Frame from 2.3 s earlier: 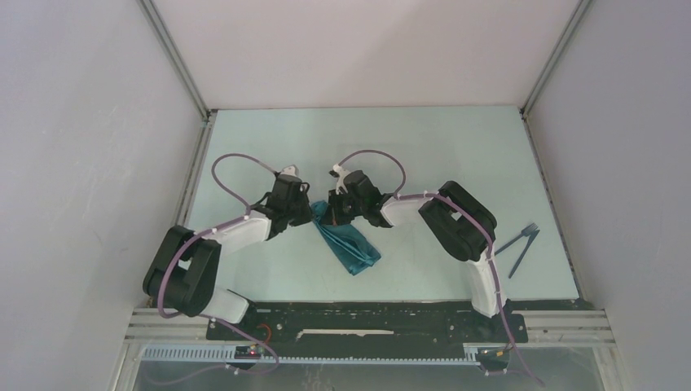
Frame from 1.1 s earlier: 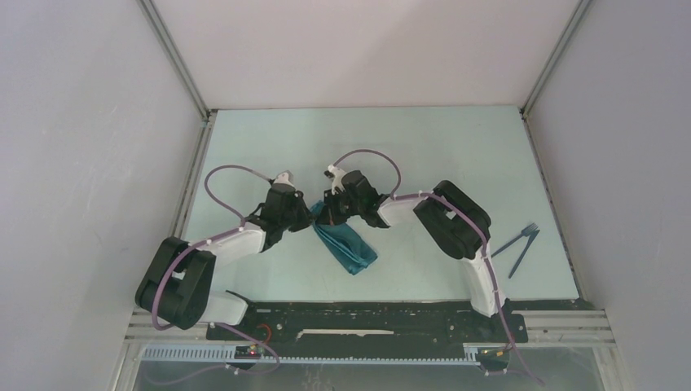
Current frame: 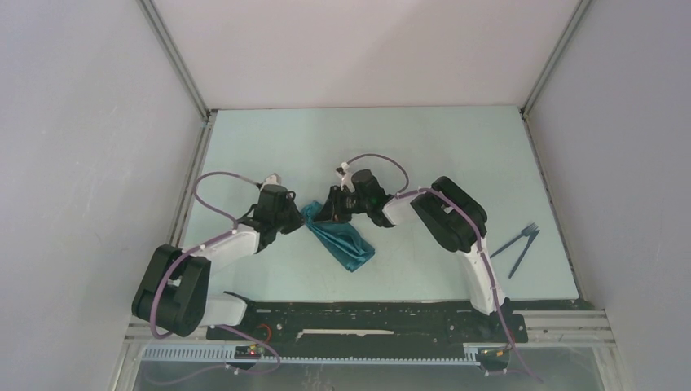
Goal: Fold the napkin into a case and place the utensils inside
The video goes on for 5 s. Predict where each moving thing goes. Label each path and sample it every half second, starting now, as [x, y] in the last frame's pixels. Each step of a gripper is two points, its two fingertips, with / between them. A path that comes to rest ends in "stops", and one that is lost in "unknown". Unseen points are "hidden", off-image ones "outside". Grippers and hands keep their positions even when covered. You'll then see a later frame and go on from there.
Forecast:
robot's right gripper: [315, 218]/[318, 219] [315, 216]/[315, 216] [308, 214]/[309, 215] [303, 220]/[303, 220] [306, 220]/[308, 220] [307, 224]/[308, 224] [306, 221]/[308, 222] [313, 217]/[313, 217] [306, 224]/[306, 224] stops

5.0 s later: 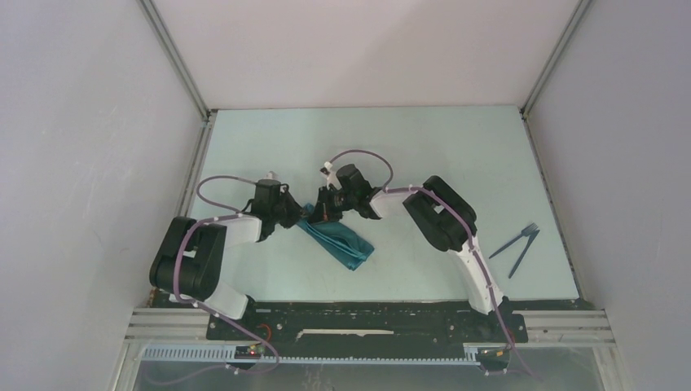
teal cloth napkin: [338, 239] [338, 238] [338, 238] [337, 238] [334, 239] [334, 240] [333, 239] [331, 240] [330, 241] [337, 238] [350, 231]
robot's left gripper: [308, 213]/[308, 213] [309, 212]/[309, 212] [309, 212]/[309, 212] [309, 212]/[309, 212] [308, 213]/[308, 213] [308, 213]/[308, 213] [308, 213]/[308, 213] [306, 216]/[306, 216] [287, 210]/[303, 199] [270, 214]/[288, 203] [304, 219]/[320, 209]
robot's right gripper: [307, 224]/[307, 224] [319, 226]/[330, 220] [326, 248]/[336, 233] [324, 258]/[334, 243] [325, 256]/[336, 242] [324, 256]/[337, 239] [329, 260]/[342, 243] [331, 251]/[334, 247] [333, 251]/[333, 251] [344, 241]/[344, 241] [371, 220]/[375, 226]

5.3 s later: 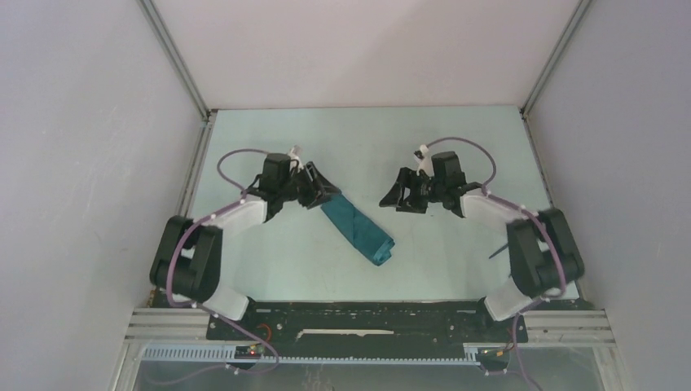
teal cloth napkin: [357, 228] [357, 229] [355, 231] [353, 232] [351, 230] [351, 230] [351, 230] [372, 212] [376, 208] [407, 217] [426, 218]
robot's left gripper: [332, 198]/[340, 192] [347, 197]/[351, 193] [342, 198]/[353, 190] [338, 201]/[351, 191] [329, 191]/[345, 182] [325, 184]/[341, 175] [323, 190]/[340, 182] [331, 188]/[348, 180] [345, 202]/[362, 198] [382, 230]/[394, 225] [446, 242]/[461, 233]
robot's right gripper: [380, 205]/[394, 209] [375, 247]/[383, 249] [371, 245]/[381, 245] [366, 261]/[376, 262] [361, 263]/[372, 263] [365, 267]/[377, 267] [358, 271]/[372, 270] [389, 216]/[403, 222] [434, 184]/[451, 194] [462, 175]/[480, 187] [477, 173]/[496, 186]

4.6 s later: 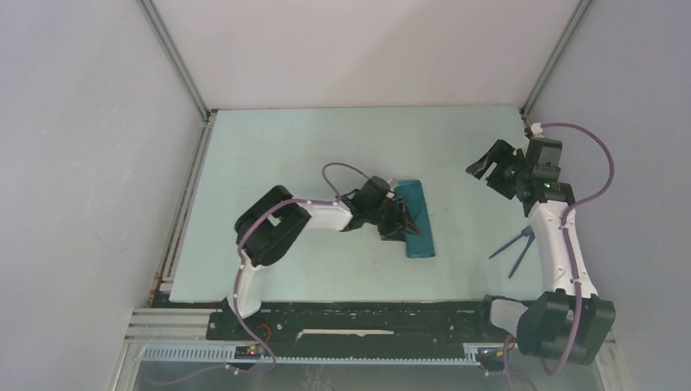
teal cloth napkin: [416, 219] [428, 218] [435, 217] stops
blue plastic fork: [516, 239] [516, 239] [516, 239] [516, 239] [515, 239] [511, 224] [475, 174] [407, 175] [406, 192] [412, 197] [419, 202]
robot's left gripper: [407, 237]/[419, 232] [435, 251]/[452, 240] [388, 233]/[405, 231] [355, 231]/[375, 236] [348, 226]/[368, 230] [339, 225]/[358, 228] [334, 227]/[352, 228] stops
robot's right gripper: [469, 170]/[487, 182] [487, 173]/[507, 188] [511, 220]/[524, 235] [515, 230]/[525, 243] [517, 233]/[522, 238] [516, 232]/[516, 232] [475, 160]/[475, 160] [397, 170]/[397, 170] [399, 192]/[399, 192] [407, 197]/[407, 197] [413, 198]/[413, 198]

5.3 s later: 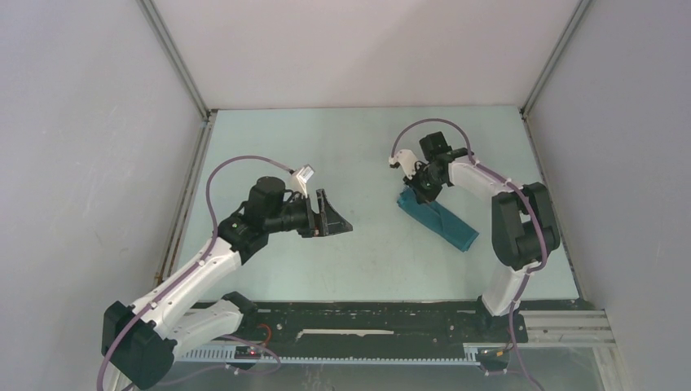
robot's right gripper: [420, 201]/[420, 201] [428, 206]/[428, 206] [430, 203]/[431, 202] [431, 188]/[447, 181] [512, 244]/[523, 257] [524, 250]/[531, 257] [525, 248]/[525, 248] [519, 234]/[520, 235] [512, 242]/[520, 250] [515, 246]/[520, 253] [515, 249]/[515, 249]

